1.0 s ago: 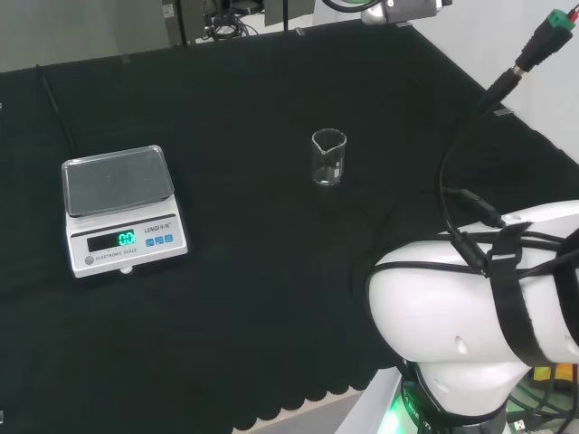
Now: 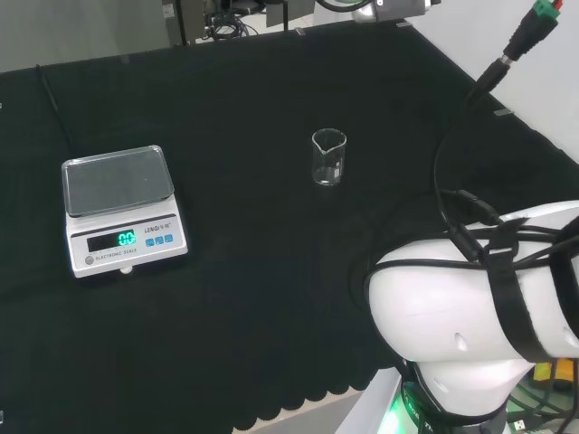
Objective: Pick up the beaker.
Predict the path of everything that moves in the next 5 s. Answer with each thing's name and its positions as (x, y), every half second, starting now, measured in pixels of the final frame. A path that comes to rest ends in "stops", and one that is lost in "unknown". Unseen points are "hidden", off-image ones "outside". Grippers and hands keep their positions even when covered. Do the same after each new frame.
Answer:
robot's hand: outside outside (242, 54) (260, 66) (276, 103) (290, 126) (311, 134) (314, 140) (321, 139) (326, 138) (330, 144)

